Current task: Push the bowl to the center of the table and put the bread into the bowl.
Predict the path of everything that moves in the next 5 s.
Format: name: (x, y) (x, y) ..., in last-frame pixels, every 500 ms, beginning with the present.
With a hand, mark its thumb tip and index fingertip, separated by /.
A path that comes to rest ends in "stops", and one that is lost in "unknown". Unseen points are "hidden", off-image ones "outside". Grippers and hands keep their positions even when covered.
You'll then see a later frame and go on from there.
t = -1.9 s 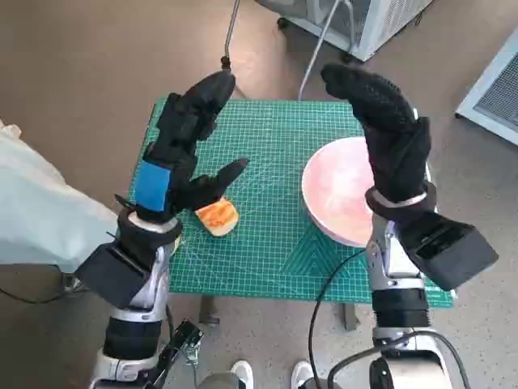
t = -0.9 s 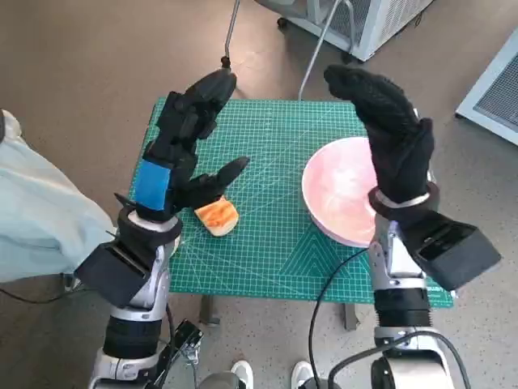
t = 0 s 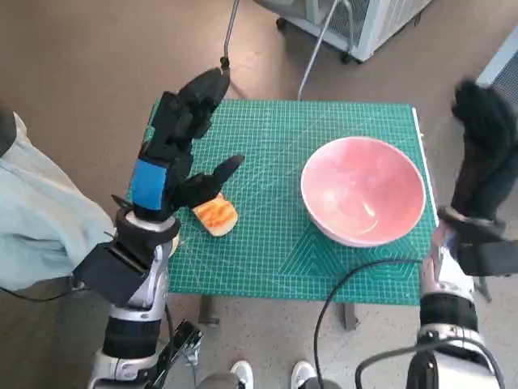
pink bowl: (363, 192) (363, 192) (351, 193) (327, 193) (311, 188) (303, 186) stops
left robot hand: (243, 157)/(228, 73) (242, 156)/(227, 74) (238, 156)/(223, 76) (232, 157)/(216, 79) (226, 160)/(210, 83) (217, 164)/(199, 90) (200, 175)/(191, 102) (187, 195)/(201, 128) (185, 218)/(219, 166) (182, 226)/(224, 184) (185, 223)/(227, 187)
right robot hand: (516, 144)/(465, 83) (493, 156)/(448, 122) (466, 162)/(428, 145) (440, 154)/(404, 141) (423, 139)/(387, 129) (422, 125)/(386, 115) (438, 103)/(394, 82) (444, 88)/(379, 50) (440, 107)/(351, 58) (439, 116)/(339, 62) (439, 117)/(340, 64)

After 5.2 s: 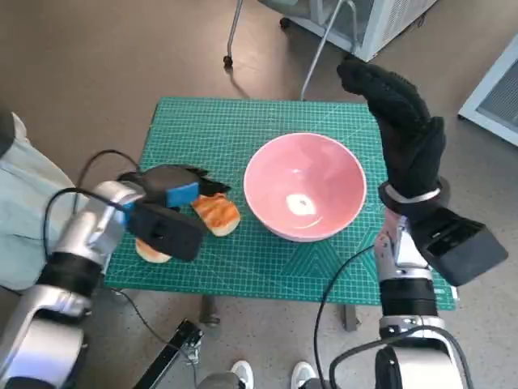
long striped bread: (212, 206) (213, 204) (211, 201) (233, 176) (254, 151) (277, 137) (301, 167) (296, 187) (305, 196) stops
left robot hand: (188, 221)/(230, 188) (193, 218)/(235, 190) (195, 213)/(236, 193) (216, 189)/(258, 163) (236, 164)/(280, 133) (259, 150)/(303, 117) (284, 175)/(327, 149) (280, 179)/(325, 146) (236, 188)/(284, 132) (161, 207)/(202, 142) (144, 225)/(184, 166)
right robot hand: (439, 118)/(340, 66) (441, 123)/(341, 71) (442, 127)/(342, 75) (440, 128)/(341, 77) (439, 129)/(339, 78) (439, 130)/(339, 78) (444, 129)/(341, 78) (445, 132)/(344, 80) (450, 134)/(347, 78) (446, 135)/(343, 78) (442, 133)/(339, 78)

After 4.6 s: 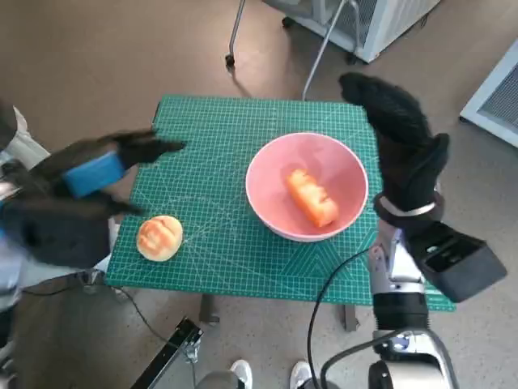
round bread bun: (157, 239) (157, 239) (157, 239) (156, 236) (155, 229) (186, 188) (229, 155) (297, 156) (291, 180) (290, 202) (291, 209)
left robot hand: (145, 211)/(185, 145) (144, 228)/(184, 171) (142, 245)/(183, 196) (142, 252)/(182, 212) (144, 245)/(180, 215) (173, 206)/(212, 172) (213, 175)/(256, 136) (279, 174)/(328, 139) (277, 188)/(325, 155) (283, 184)/(328, 132) (282, 156)/(304, 87)
right robot hand: (444, 135)/(342, 78) (441, 132)/(338, 78) (438, 130)/(334, 78) (438, 129)/(333, 78) (442, 130)/(338, 77) (441, 126)/(336, 74) (442, 123)/(334, 71) (444, 123)/(335, 72) (445, 125)/(335, 74) (446, 126)/(338, 75) (452, 125)/(343, 71)

